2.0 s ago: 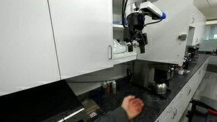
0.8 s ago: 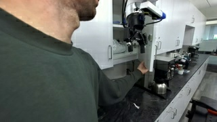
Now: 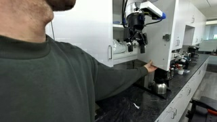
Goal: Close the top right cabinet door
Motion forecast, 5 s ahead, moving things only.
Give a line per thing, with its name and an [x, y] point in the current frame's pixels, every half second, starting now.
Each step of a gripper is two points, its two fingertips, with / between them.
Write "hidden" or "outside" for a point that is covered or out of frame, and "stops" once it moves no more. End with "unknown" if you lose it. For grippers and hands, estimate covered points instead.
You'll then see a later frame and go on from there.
gripper: [142, 53]/[131, 52] [142, 53]/[131, 52] [142, 53]/[131, 52] [142, 53]/[131, 52] [142, 53]/[131, 52] [142, 53]/[131, 52] [142, 53]/[131, 52] [145, 49]/[135, 47] [152, 41]/[142, 41] [160, 33]/[150, 33] [169, 26]/[158, 26]

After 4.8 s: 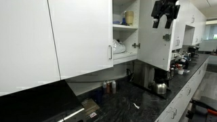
white cabinet door: [157, 32] [157, 32] [157, 32] [157, 32] [157, 32] [157, 32] [155, 32] [153, 32] [150, 33] [146, 33] [146, 33]
gripper: [166, 28]/[155, 28] [173, 24]/[162, 23] [177, 21]/[166, 20] [181, 20]/[169, 20] [184, 19]/[172, 19] [180, 19]/[168, 18] [176, 19]/[166, 18] [172, 17]/[162, 16] [163, 16]/[156, 14] [153, 18]/[146, 15] [154, 27]/[148, 25]

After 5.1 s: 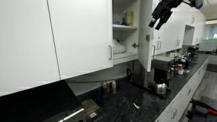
white cabinet door: [146, 33] [146, 33] [146, 33] [146, 33] [146, 33] [143, 33] [139, 33] [134, 33] [131, 32] [129, 32] [128, 32]
gripper: [156, 29]/[150, 26] [173, 30]/[170, 29] [183, 23]/[184, 18] [176, 14]/[178, 7] [162, 12]/[164, 5] [151, 14]/[151, 6] [144, 18]/[143, 13] [139, 28]/[137, 25] [135, 30]/[131, 28] [130, 35]/[123, 34] [123, 39]/[115, 39]

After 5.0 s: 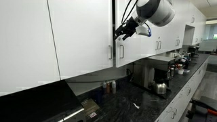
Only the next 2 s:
gripper: [123, 39]/[115, 39] [116, 41]/[108, 41] [118, 45]/[110, 46] [130, 43]/[122, 44] [144, 34]/[137, 33]

